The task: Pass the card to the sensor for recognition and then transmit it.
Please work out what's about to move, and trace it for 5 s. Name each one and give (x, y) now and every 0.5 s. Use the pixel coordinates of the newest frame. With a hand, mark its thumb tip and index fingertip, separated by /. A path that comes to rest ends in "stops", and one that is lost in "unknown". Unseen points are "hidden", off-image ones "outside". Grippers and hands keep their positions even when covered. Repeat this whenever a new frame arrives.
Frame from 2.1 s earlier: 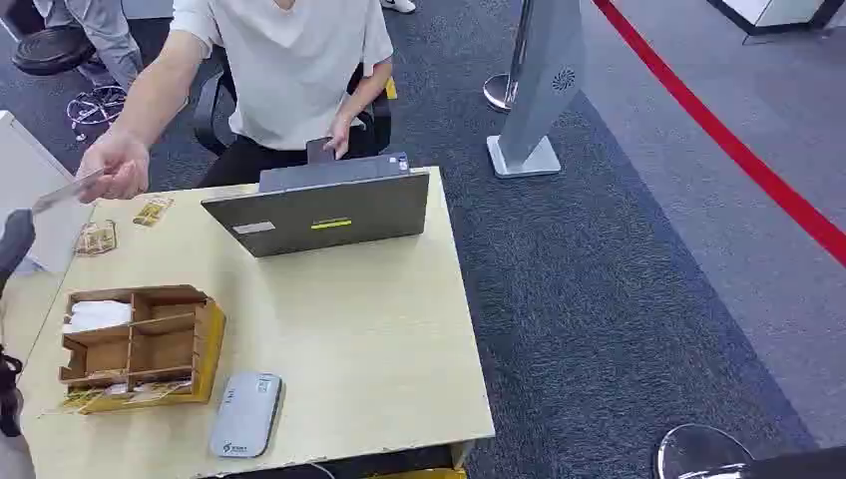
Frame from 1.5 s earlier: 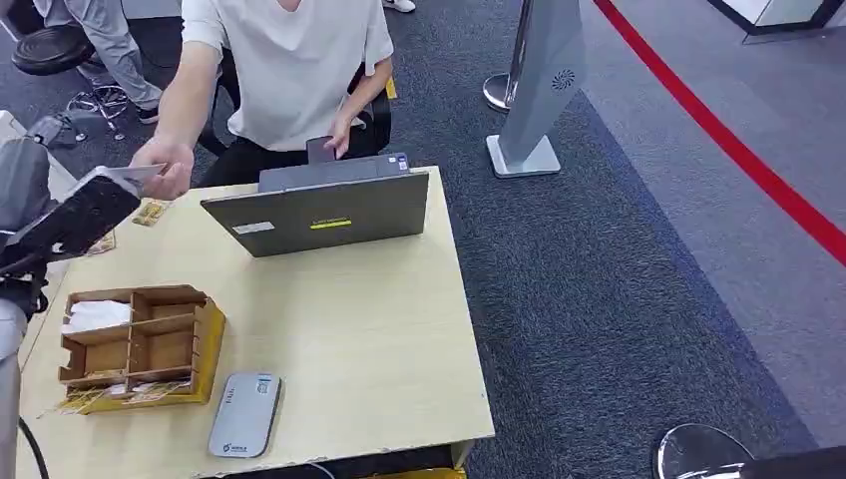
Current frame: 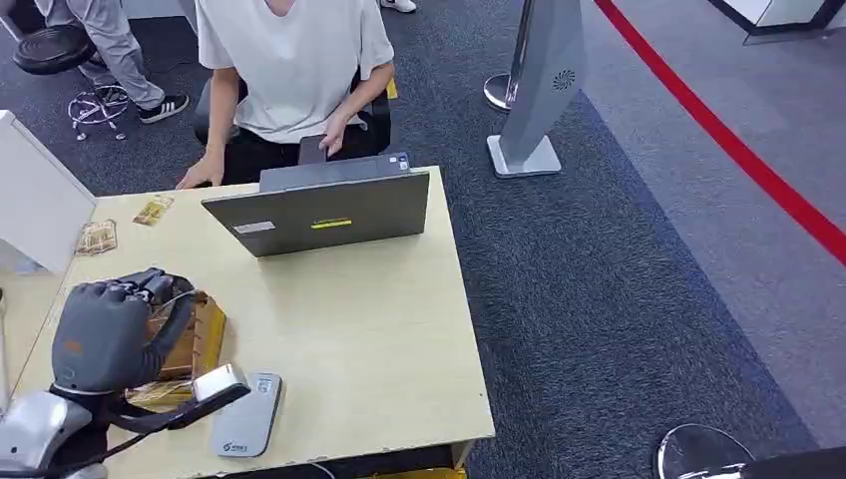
white card: (176, 298) (206, 348) (225, 378) (209, 358) (111, 234) (40, 146) (198, 206) (202, 209) (206, 211) stops
dark smartphone: (313, 152) (309, 152) (278, 149) (244, 159) (240, 169) (239, 168) stops
robot hand: (184, 295)/(176, 278) (208, 350)/(202, 331) (224, 383)/(221, 363) (210, 364)/(207, 344) (121, 239)/(114, 221) (44, 155)/(32, 132) (102, 205)/(23, 97) (125, 277)/(61, 176) (148, 350)/(99, 256) (171, 422)/(137, 336) (152, 415)/(112, 335)
human hand on the left: (215, 184)/(178, 189) (216, 184)/(178, 189) (240, 163)/(243, 175) (241, 148)/(232, 163) (234, 152)/(226, 170) (233, 153)/(222, 172) stops
human hand on the right: (320, 146)/(329, 155) (321, 146)/(325, 155) (294, 145)/(295, 153) (252, 148)/(248, 162) (199, 140)/(193, 155) (55, 136)/(53, 150) (202, 192)/(205, 202) (251, 180)/(255, 189) (299, 168)/(305, 176) (348, 156)/(356, 163) (345, 155)/(353, 163)

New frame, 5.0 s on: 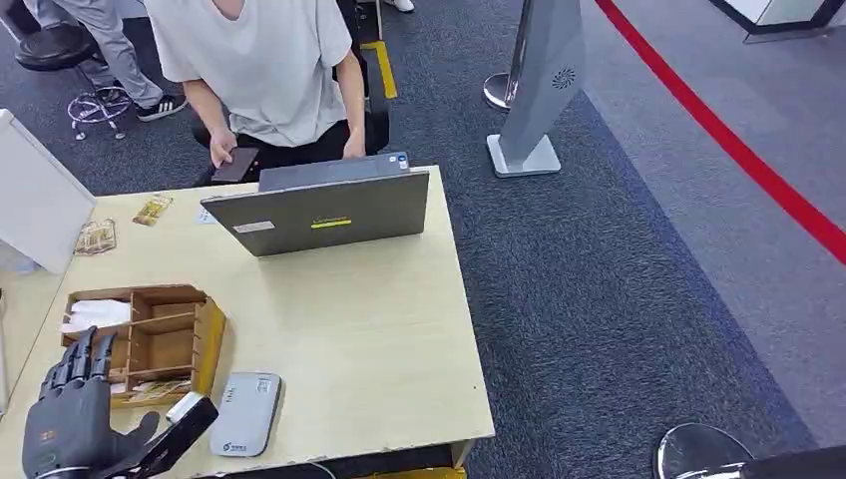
gold card: (155, 392) (155, 392) (155, 392) (156, 388) (157, 382) (122, 306) (62, 185) (98, 187) (246, 128) hidden hidden
robot hand: (152, 415)/(112, 335) (163, 409)/(122, 328) (165, 413)/(127, 335) (146, 401)/(133, 366) (136, 391)/(133, 374) (98, 317)/(94, 300) (36, 198)/(32, 183) (61, 197)/(45, 161) (90, 344)/(69, 339) outside outside
human hand on the right: (345, 155)/(353, 163) (344, 156)/(352, 164) (348, 155)/(354, 163) (344, 157)/(352, 164) (340, 157)/(348, 163) (242, 153)/(255, 178) (81, 148)/(102, 204) (122, 180)/(124, 191) (252, 122)/(249, 142) (332, 149)/(334, 160) (357, 158)/(363, 165)

